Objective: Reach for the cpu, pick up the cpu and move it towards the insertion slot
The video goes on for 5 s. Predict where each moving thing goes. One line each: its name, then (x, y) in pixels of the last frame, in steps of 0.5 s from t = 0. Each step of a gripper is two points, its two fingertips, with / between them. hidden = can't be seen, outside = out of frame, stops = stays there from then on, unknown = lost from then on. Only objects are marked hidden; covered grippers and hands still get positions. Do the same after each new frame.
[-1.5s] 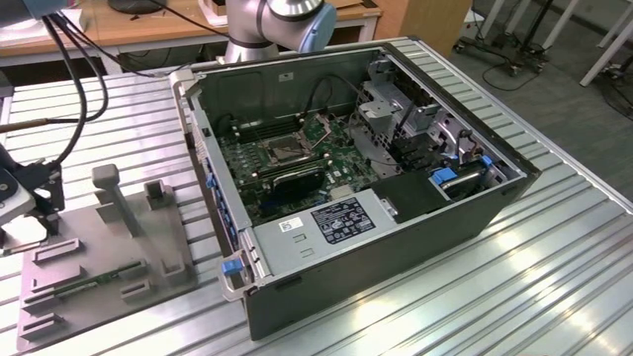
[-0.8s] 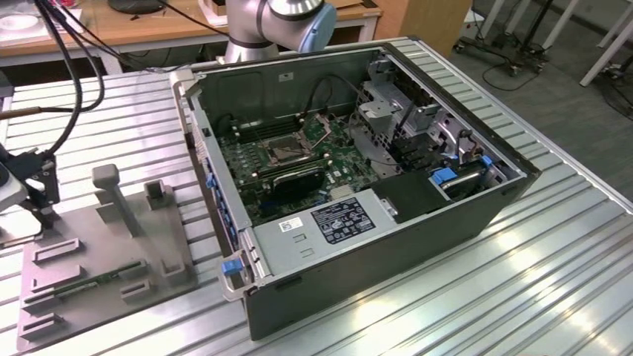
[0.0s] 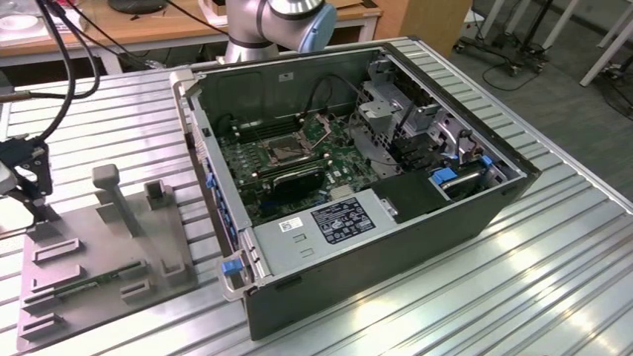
square silver CPU: (10, 218) (6, 213) (2, 209) (1, 207) (2, 206) (5, 204) (6, 203) (5, 201) (6, 200) (9, 199) (13, 198)
black two-finger gripper: (0, 230)/(40, 219) (0, 226)/(36, 214) (0, 221)/(32, 209) (0, 220)/(31, 208) (0, 219)/(32, 207) (0, 218)/(35, 206) (0, 217)/(36, 205) (0, 215)/(36, 203) (0, 214)/(36, 202) (0, 213)/(39, 201) (0, 212)/(44, 200)

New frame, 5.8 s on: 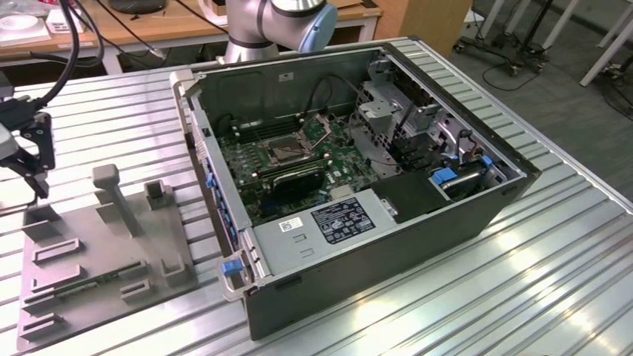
square silver CPU: (12, 194) (12, 193) (12, 192) (12, 191) (15, 191) (21, 190) (23, 188) (23, 185) (25, 183) (31, 181) (42, 178)
black two-finger gripper: (0, 208)/(43, 196) (0, 207)/(43, 195) (0, 206)/(43, 194) (0, 205)/(43, 193) (0, 204)/(46, 193) (0, 203)/(52, 191) (0, 201)/(54, 189) (0, 197)/(54, 186) (1, 196)/(56, 185) (6, 194)/(63, 183) (17, 191)/(74, 180)

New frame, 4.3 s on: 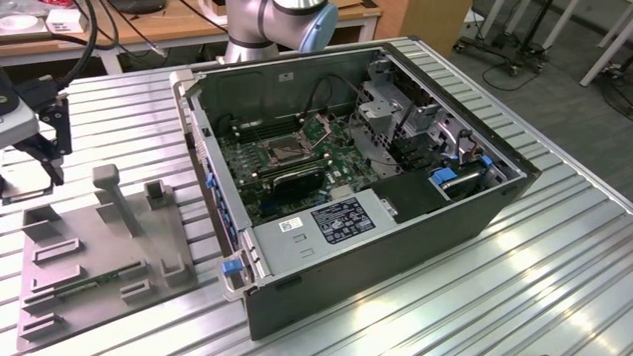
square silver CPU: (27, 182) (38, 179) (45, 176) (48, 173) (51, 171) (58, 168) (66, 165) (74, 163) (81, 160) (87, 159) (89, 156)
black two-finger gripper: (1, 195)/(58, 184) (13, 192)/(69, 181) (20, 190)/(77, 178) (22, 187)/(79, 175) (25, 184)/(82, 172) (34, 181)/(89, 170) (42, 178)/(96, 167) (51, 176)/(104, 165) (57, 173)/(109, 162) (63, 171)/(115, 161) (66, 169)/(117, 158)

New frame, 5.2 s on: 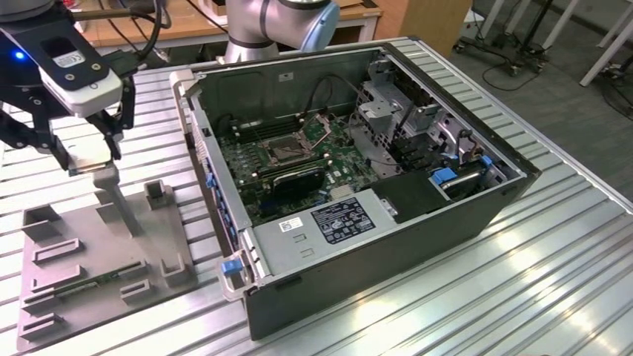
square silver CPU: (90, 155) (89, 151) (91, 149) (95, 147) (96, 147) (98, 146) (100, 145) (100, 142) (105, 139) (114, 137) (122, 135)
black two-finger gripper: (66, 168)/(118, 157) (66, 163)/(117, 153) (67, 160)/(119, 151) (71, 159)/(123, 149) (73, 159)/(124, 149) (74, 158)/(126, 148) (76, 157)/(127, 147) (77, 154)/(128, 145) (81, 151)/(131, 141) (90, 149)/(140, 139) (99, 147)/(148, 137)

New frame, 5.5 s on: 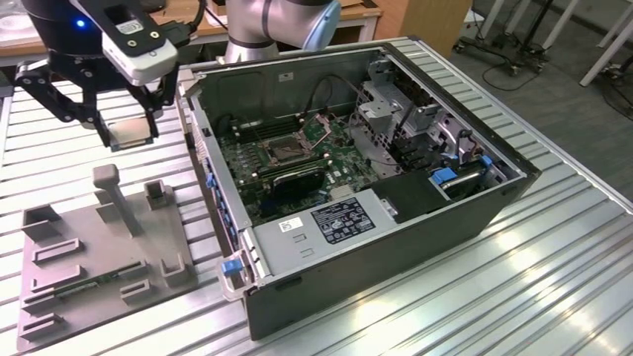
square silver CPU: (130, 133) (135, 131) (140, 131) (143, 130) (147, 130) (152, 128) (157, 127) (160, 127) (162, 126) (164, 125) (168, 124)
black two-finger gripper: (107, 144)/(155, 135) (113, 143)/(160, 134) (117, 143)/(164, 134) (121, 141)/(168, 133) (126, 140)/(172, 132) (131, 140)/(177, 130) (135, 139)/(182, 129) (140, 138)/(185, 129) (141, 137)/(187, 129) (144, 137)/(189, 128) (147, 136)/(192, 127)

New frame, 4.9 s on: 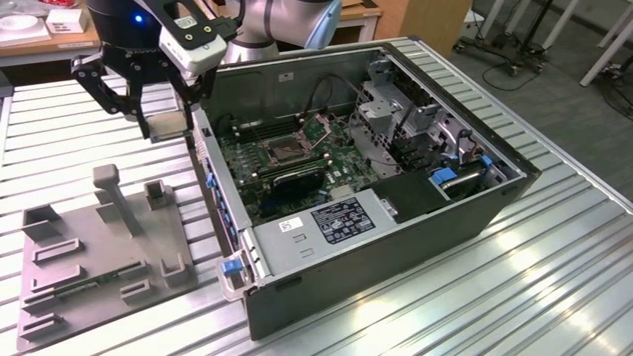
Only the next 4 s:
square silver CPU: (167, 125) (171, 124) (174, 123) (177, 123) (180, 123) (182, 122) (184, 122) stops
black two-finger gripper: (146, 136)/(191, 128) (150, 136)/(194, 127) (153, 135)/(197, 126) (156, 134)/(200, 126) (159, 134)/(203, 125) (162, 133)/(205, 124) (164, 133)/(207, 124) stops

